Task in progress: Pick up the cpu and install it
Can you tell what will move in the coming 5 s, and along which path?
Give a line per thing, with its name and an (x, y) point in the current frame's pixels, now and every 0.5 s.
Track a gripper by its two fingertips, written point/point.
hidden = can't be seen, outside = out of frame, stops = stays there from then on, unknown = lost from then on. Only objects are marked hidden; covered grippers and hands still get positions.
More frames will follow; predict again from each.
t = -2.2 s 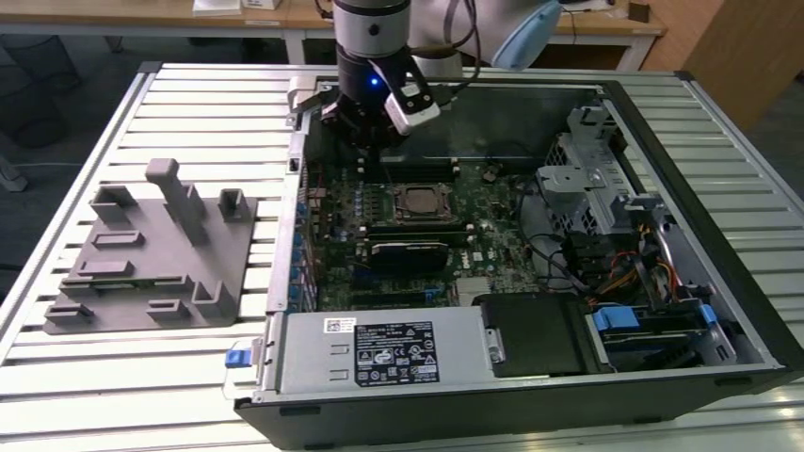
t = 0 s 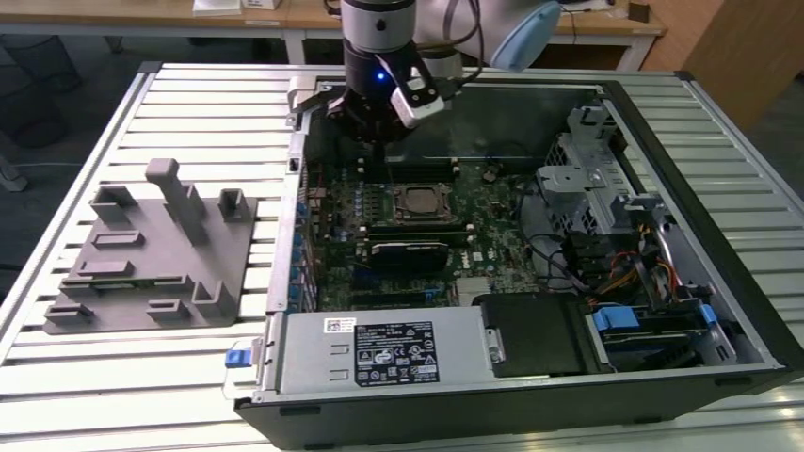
metal CPU socket lever: (384, 168) (390, 168) (395, 167) (412, 173) stops
black robot gripper: (376, 164)/(381, 164) (382, 163)/(387, 163) (388, 162)/(393, 162) (391, 162)/(397, 162) (396, 162)/(401, 162) (398, 162)/(403, 162) (401, 163)/(406, 163) (405, 166)/(410, 166) (408, 169)/(413, 169) (411, 171)/(416, 171) (414, 173)/(419, 173)

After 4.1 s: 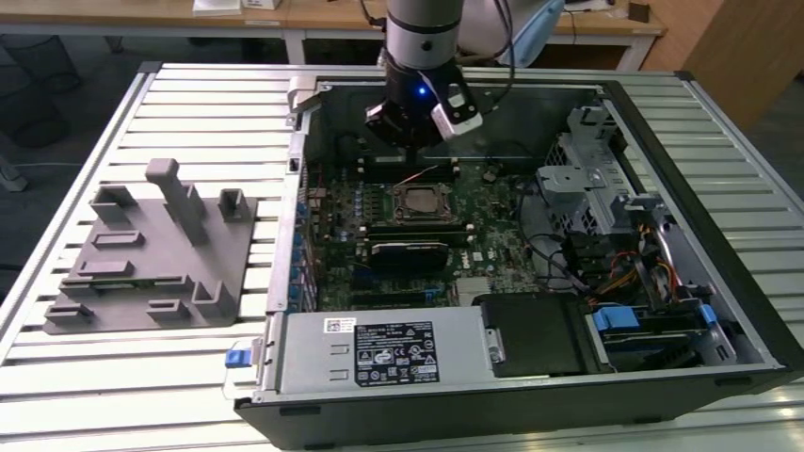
black robot gripper: (408, 169)/(413, 169) (411, 171)/(416, 171) (415, 173)/(420, 173) (418, 175)/(423, 175) (421, 177)/(426, 177) (423, 180)/(428, 180) (425, 182)/(430, 182) (426, 184)/(431, 184) stops

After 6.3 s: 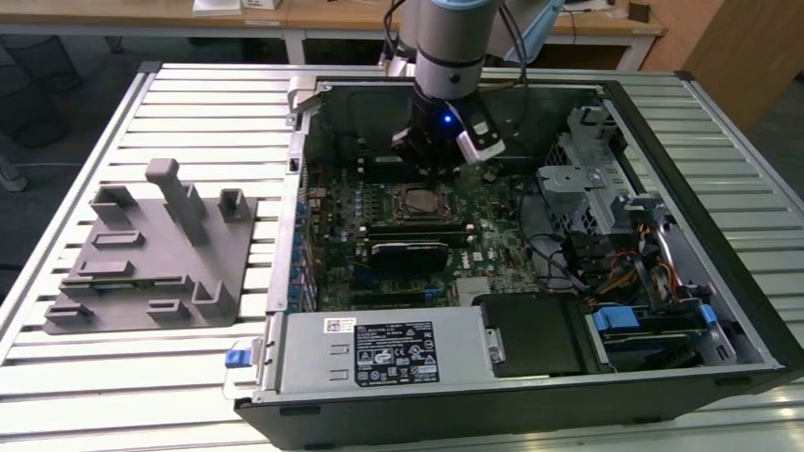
black robot gripper: (430, 190)/(435, 190) (430, 190)/(435, 190) (431, 191)/(436, 191) (430, 189)/(435, 189) (428, 186)/(433, 186) (426, 183)/(431, 183) (424, 181)/(429, 181) (422, 178)/(427, 178) stops

